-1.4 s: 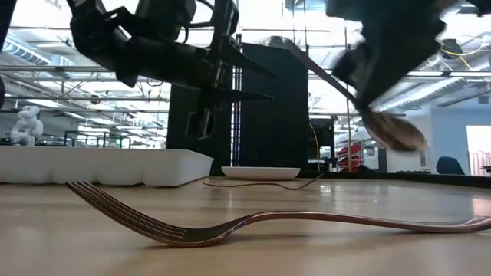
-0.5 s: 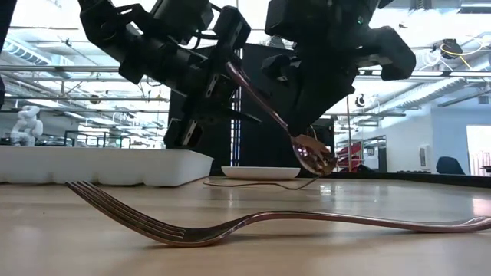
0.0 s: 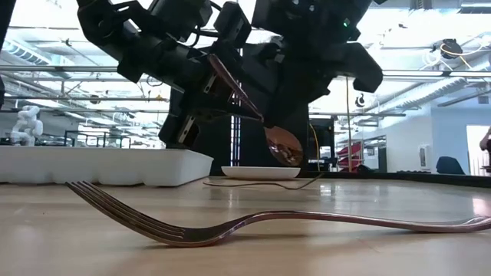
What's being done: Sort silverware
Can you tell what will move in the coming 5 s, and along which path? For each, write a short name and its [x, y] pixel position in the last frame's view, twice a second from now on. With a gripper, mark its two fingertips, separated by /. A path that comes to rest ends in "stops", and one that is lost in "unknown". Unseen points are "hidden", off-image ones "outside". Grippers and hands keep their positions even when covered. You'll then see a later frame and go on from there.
copper spoon: [259, 115] [252, 112] [245, 109] [194, 110] [114, 113] [82, 131] hidden hidden hidden hidden hidden
robot's left gripper: [258, 116]/[268, 97] [259, 111]/[261, 108] [261, 114]/[261, 114] [186, 104]/[186, 104] [89, 98]/[89, 98] [90, 132]/[90, 132] [83, 146]/[83, 146] [76, 150]/[89, 148] [105, 126]/[120, 122] [206, 87]/[209, 77] [274, 131]/[277, 129]
robot's right gripper: [268, 124]/[268, 124] [267, 119]/[267, 119] [275, 83]/[268, 76] [339, 16]/[328, 20] [350, 55]/[340, 58] [351, 54]/[341, 58] [349, 48]/[339, 53] [348, 47]/[338, 52] [348, 45]/[337, 51] [378, 53]/[364, 66] [388, 66]/[374, 78]

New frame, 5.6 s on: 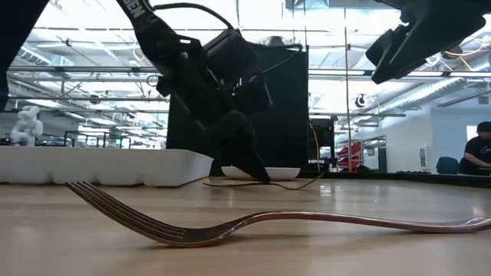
copper fork: [265, 184] [265, 184] [266, 160] [268, 136] [228, 130] [158, 135] [147, 143] hidden hidden hidden hidden
robot's left gripper: [266, 179]/[266, 181] [262, 189]/[261, 191] [274, 176]/[274, 176] [277, 135]/[277, 135] [230, 134]/[230, 134] [161, 128]/[161, 127] [151, 144]/[151, 144] [150, 161]/[150, 161] [152, 159]/[155, 158] [159, 145]/[171, 138] [217, 70]/[222, 55]
robot's right gripper: [390, 69]/[375, 80] [389, 68]/[374, 79] [389, 67]/[374, 79] [389, 67]/[374, 79] [409, 60]/[389, 73] [418, 58]/[395, 69] [411, 59]/[389, 71] [407, 53]/[386, 65] [407, 51]/[385, 63] [407, 51]/[385, 63] [404, 46]/[383, 59]

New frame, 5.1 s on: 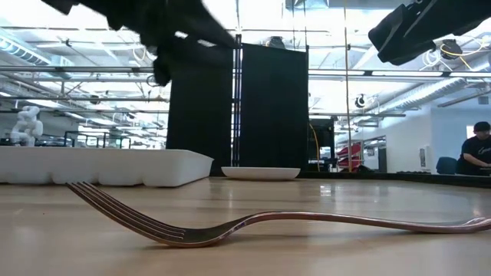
copper fork: [278, 217] [278, 217] [280, 217] [295, 213] [296, 190] [257, 81] [187, 86] [151, 106] [149, 110] [144, 124] [143, 149]
robot's left gripper: [230, 65]/[235, 48] [317, 75]/[329, 46] [305, 192]/[318, 193] [267, 215]/[269, 227] [272, 219]/[272, 220] [250, 87]/[250, 87] [156, 88]/[156, 88] [145, 87]/[145, 87] [144, 91]/[144, 91] [143, 110]/[143, 110] [142, 143]/[142, 143]
robot's right gripper: [403, 43]/[382, 57] [403, 43]/[382, 58] [402, 43]/[383, 59] [401, 42]/[383, 59] [398, 36]/[380, 53] [398, 36]/[380, 53] [393, 38]/[375, 54] [358, 56]/[349, 68] [323, 81]/[321, 86] stops

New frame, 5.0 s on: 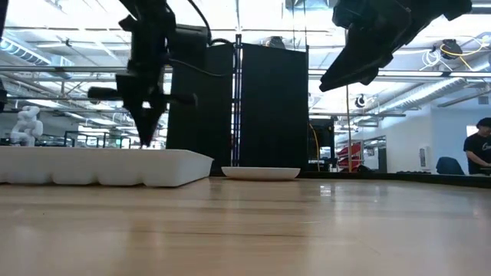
robot's left gripper: [142, 143]/[142, 143] [163, 155]/[157, 155] [169, 147]/[155, 148] [186, 124]/[176, 124] outside [342, 36]/[352, 23] [345, 47]/[355, 33] [345, 48]/[355, 34] [344, 76]/[349, 54] [337, 96]/[345, 75] [332, 108]/[341, 87]
robot's right gripper: [321, 82]/[321, 88] [323, 83]/[321, 89] [324, 83]/[322, 89] [355, 64]/[345, 79] outside outside outside outside outside [394, 106]/[394, 106] [360, 101]/[360, 101]

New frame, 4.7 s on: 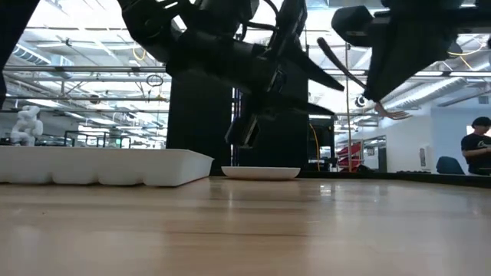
copper fork: [362, 85] [351, 86] [341, 86] [332, 87] [330, 89] [328, 90] [314, 106] [254, 90] [201, 104] hidden hidden
robot's left gripper: [330, 111]/[340, 90] [332, 107]/[341, 86] [335, 99]/[344, 77] [335, 100]/[343, 78] [339, 89]/[339, 88] [338, 91]/[338, 91] [331, 109]/[331, 109] [268, 77]/[268, 77] [217, 108]/[217, 108] [178, 131]/[178, 131] [158, 144]/[158, 144]
robot's right gripper: [370, 98]/[370, 98] [355, 98]/[355, 98] [342, 100]/[342, 100] [339, 99]/[339, 99] [339, 98]/[339, 98] [338, 97]/[334, 96] [346, 81]/[329, 78] [388, 3]/[366, 12] [402, 31]/[378, 41] [413, 40]/[387, 51] [422, 15]/[391, 29]

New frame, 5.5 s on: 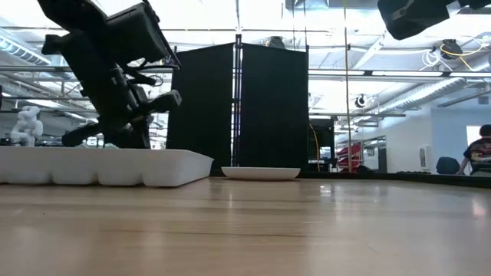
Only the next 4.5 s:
robot's left gripper: [151, 162]/[151, 162] [149, 167]/[158, 164] [158, 123]/[174, 113] [198, 49]/[207, 33] [208, 32]/[210, 18] [146, 48]/[142, 30] [132, 52]/[125, 36] [131, 61]/[125, 46] [131, 62]/[124, 46] [130, 77]/[125, 63]
robot's right gripper: outside/[409, 14] outside/[407, 12] outside/[397, 1] outside/[320, 2] outside/[299, 16] [346, 18]/[337, 35] [355, 53]/[348, 66] [372, 69]/[362, 82] [381, 101]/[373, 108] [388, 106]/[379, 111]

